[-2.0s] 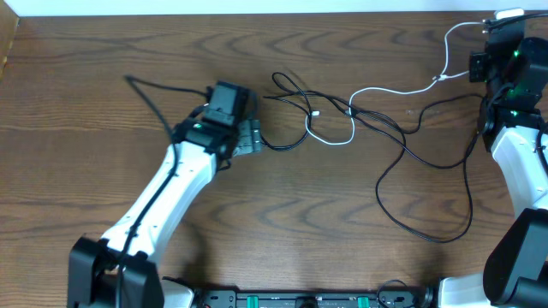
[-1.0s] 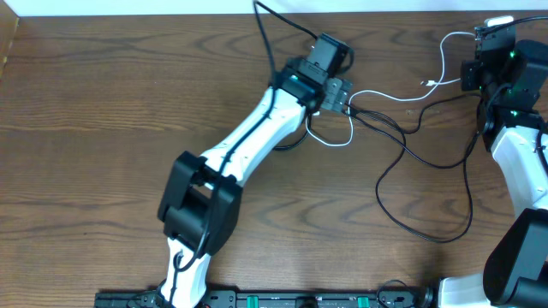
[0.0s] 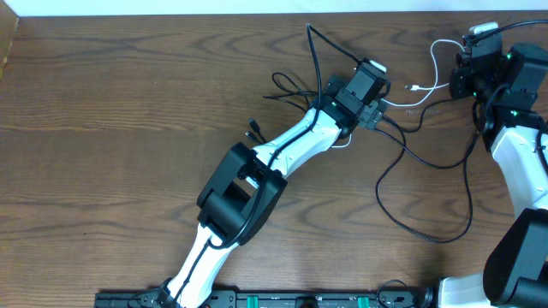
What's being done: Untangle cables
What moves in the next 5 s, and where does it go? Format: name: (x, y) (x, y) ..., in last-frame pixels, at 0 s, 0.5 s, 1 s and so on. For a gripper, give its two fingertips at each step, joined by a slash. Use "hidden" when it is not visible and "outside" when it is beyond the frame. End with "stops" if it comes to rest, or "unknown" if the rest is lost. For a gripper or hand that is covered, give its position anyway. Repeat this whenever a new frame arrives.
white cable: (394, 102) (395, 103) (395, 104) (395, 104) (397, 105) (397, 104) (393, 87) (388, 71) (383, 58) (375, 56) (374, 56)
robot's left gripper: (342, 86)/(375, 105) (338, 96)/(370, 115) (339, 97)/(367, 113) (335, 96)/(356, 108) (341, 102)/(352, 108) (345, 106)/(346, 107) (359, 33)/(360, 34) outside (340, 1)/(342, 2) (370, 20)/(372, 21) (370, 33)/(372, 34)
robot's right gripper: (459, 56)/(459, 56) (459, 56)/(459, 56) (458, 58)/(458, 58) (458, 59)/(458, 59) (458, 59)/(458, 59) (454, 62)/(454, 62) (444, 71)/(444, 71) (425, 68)/(425, 68) (407, 60)/(407, 60) (356, 72)/(356, 72) (351, 61)/(351, 61)

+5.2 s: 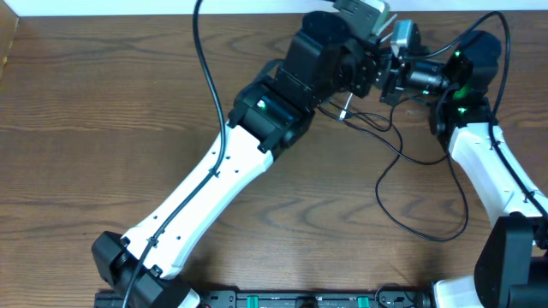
white cable: (375, 56) (366, 64) (366, 65) (362, 66) (361, 65) (371, 60) (381, 55) (443, 64) (521, 80) hidden hidden
robot's left gripper: (380, 40)/(382, 41) (373, 38)/(375, 39) (377, 40)/(379, 41) (373, 37)/(375, 38) (351, 27)/(353, 27) (380, 47)/(382, 48) (345, 32)/(392, 53) (313, 56)/(360, 74) (302, 71)/(347, 90) stops
robot's right gripper: (346, 62)/(346, 62) (343, 63)/(343, 63) (342, 64)/(343, 61) (341, 68)/(344, 58) (341, 67)/(345, 55) (344, 57)/(345, 56) (351, 49)/(351, 49) (451, 12)/(451, 12) outside outside outside

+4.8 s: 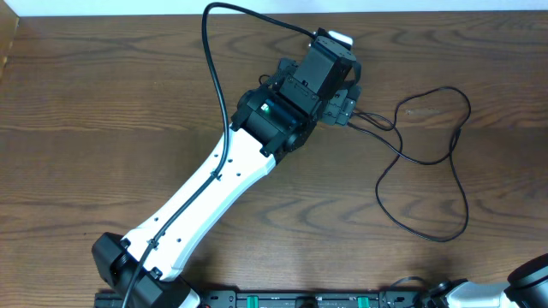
long black cable: (402, 145) (402, 145) (402, 145) (402, 145) (402, 145) (402, 145) (402, 144) (402, 143) (404, 136) (411, 118) (411, 117)
short black cable: (355, 123) (355, 123) (355, 123) (355, 123) (355, 123) (355, 123) (355, 123) (355, 123) (358, 117) (363, 110) (355, 126)
robot's right gripper: outside outside outside outside outside (441, 87)/(473, 80) (357, 113)/(382, 88) (363, 111)/(364, 110) (378, 63)/(378, 63) outside outside

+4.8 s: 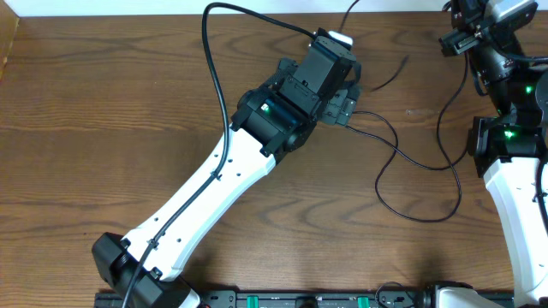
long black cable: (413, 116) (409, 118) (429, 145) (450, 171) (452, 171) (455, 170) stops
robot's left gripper: (301, 72)/(347, 91) (301, 72)/(347, 91) (301, 72)/(347, 91) (301, 72)/(347, 91) (301, 72)/(347, 91) (301, 72)/(347, 91) (301, 72)/(347, 91) (301, 72)/(347, 91) (301, 71)/(347, 90) (241, 60)/(288, 69) (210, 59)/(257, 61)
robot's right gripper: outside outside outside outside outside outside (494, 81)/(515, 87) (385, 124)/(413, 127) (360, 162)/(395, 161) (347, 202)/(382, 198) (355, 214)/(365, 213)

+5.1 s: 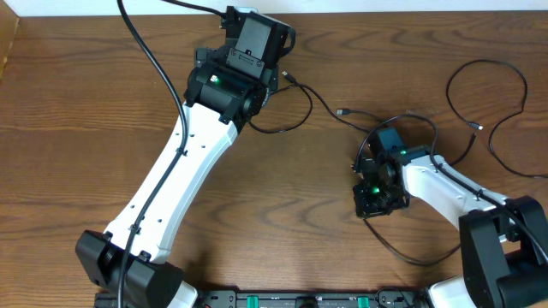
long black cable: (456, 168) (452, 157) (445, 147) (454, 130) (472, 129) (475, 124) (477, 120) (476, 123) (474, 127) (474, 129) (474, 133)
robot's right gripper: (359, 214)/(360, 213) (339, 184)/(339, 184) (336, 84)/(336, 84) (400, 34)/(400, 34) outside outside outside outside outside outside outside

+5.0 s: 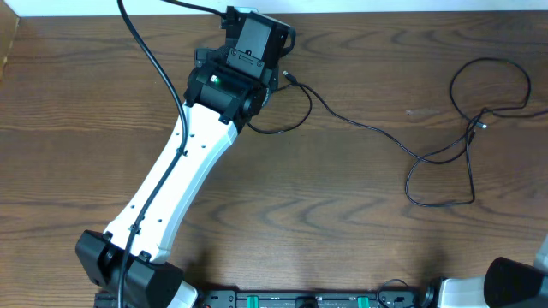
long black cable: (474, 133) (473, 136) (468, 135) (467, 131) (464, 132) (465, 131) (465, 131) (465, 131) (465, 131) (464, 130) (465, 116)
robot's right gripper: outside outside outside (526, 82)/(530, 87) (483, 83)/(514, 109) (511, 45)/outside (466, 103)/(505, 131) (410, 149)/(447, 170) (411, 164)/(438, 181) (419, 169)/(419, 169) (412, 133)/(412, 133)

